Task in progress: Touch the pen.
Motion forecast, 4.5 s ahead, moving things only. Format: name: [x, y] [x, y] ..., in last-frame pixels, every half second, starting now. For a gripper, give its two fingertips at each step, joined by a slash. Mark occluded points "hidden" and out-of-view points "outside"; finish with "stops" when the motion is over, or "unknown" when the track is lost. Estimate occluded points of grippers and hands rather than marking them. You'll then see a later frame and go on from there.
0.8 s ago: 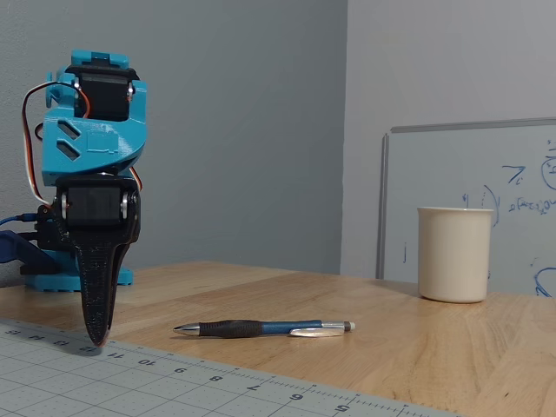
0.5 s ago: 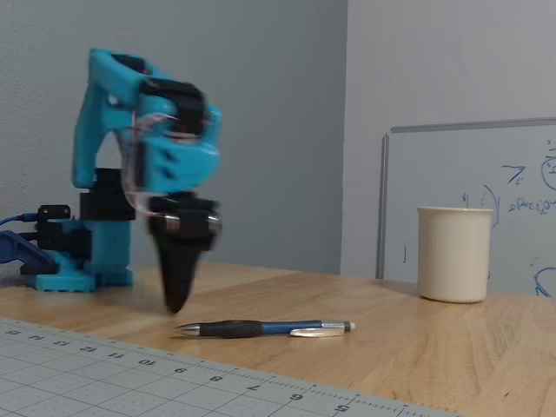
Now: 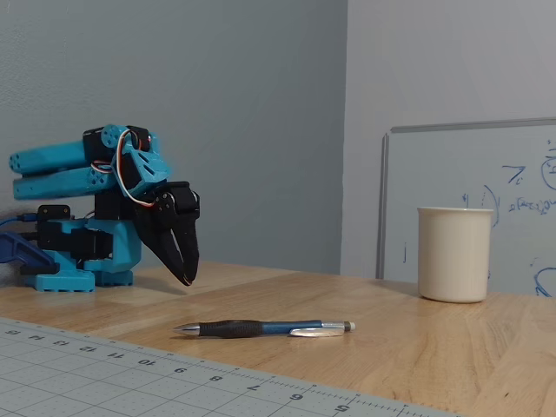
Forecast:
black robot gripper: [188, 286]/[191, 282] [192, 284]/[195, 281] [192, 284]/[195, 281] [227, 263]/[231, 260] [261, 242]/[266, 239] [296, 222]/[301, 218] [286, 295]/[289, 294] [285, 316]/[289, 314] [285, 324]/[289, 322] [285, 324]/[289, 322]

